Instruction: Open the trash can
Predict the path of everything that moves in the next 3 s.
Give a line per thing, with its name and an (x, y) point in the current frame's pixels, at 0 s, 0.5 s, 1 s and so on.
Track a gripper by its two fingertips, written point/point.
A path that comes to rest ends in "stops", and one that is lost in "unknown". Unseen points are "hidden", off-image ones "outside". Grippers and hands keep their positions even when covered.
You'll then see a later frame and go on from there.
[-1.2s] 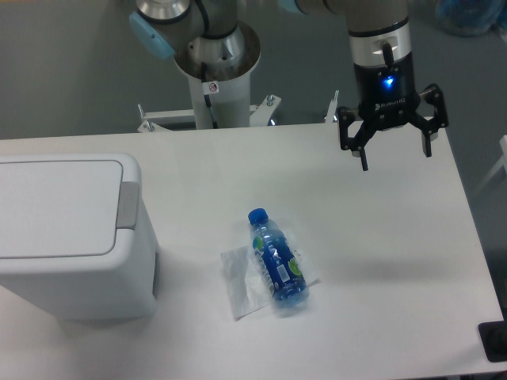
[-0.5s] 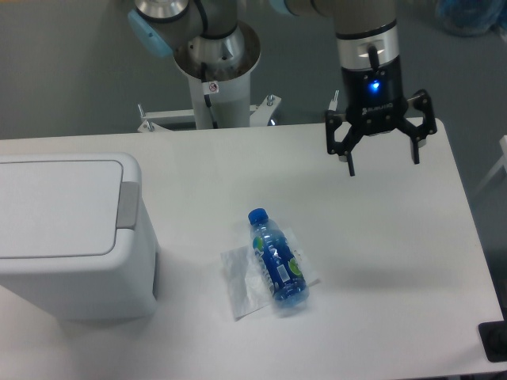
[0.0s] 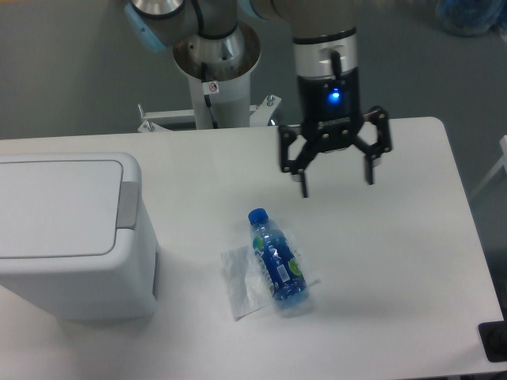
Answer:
white trash can lid: (57, 208) (57, 208) (57, 208) (57, 208) (57, 208) (57, 208) (20, 180)
gripper: (371, 181)/(311, 194) (279, 189)/(217, 191) (222, 197)/(161, 193) (203, 205)/(142, 198) (195, 215)/(136, 206) (194, 217)/(135, 208) (194, 219)/(135, 210)

